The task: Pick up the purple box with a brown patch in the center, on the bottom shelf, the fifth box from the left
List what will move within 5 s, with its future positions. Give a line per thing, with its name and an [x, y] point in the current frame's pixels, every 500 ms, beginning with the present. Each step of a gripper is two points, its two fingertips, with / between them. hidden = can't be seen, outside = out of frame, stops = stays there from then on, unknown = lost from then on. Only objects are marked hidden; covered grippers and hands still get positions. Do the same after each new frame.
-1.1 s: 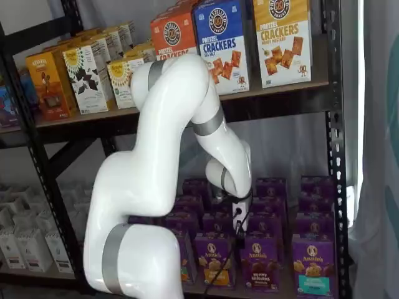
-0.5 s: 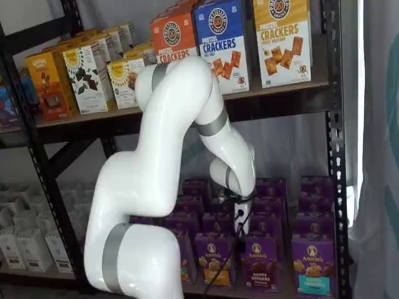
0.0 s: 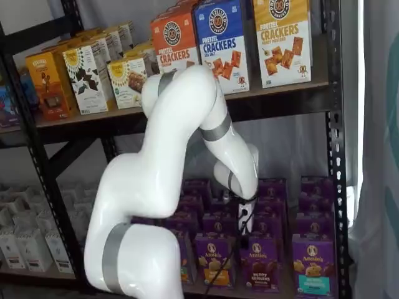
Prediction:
purple chocolate Bunny Grahams box: [260, 263] [260, 263] [260, 263] [260, 263] [260, 263] [260, 263] [260, 263] [259, 265] [258, 267] [255, 271] [251, 275]
gripper: [244, 246]/[247, 225] [250, 250]/[252, 231] [251, 259]/[253, 240] [251, 258]/[253, 238] [250, 255]/[252, 240] [250, 255]/[252, 240] [249, 253]/[251, 242] [250, 251]/[251, 243] [249, 252]/[250, 244] [245, 257]/[246, 249] [237, 259]/[238, 251]

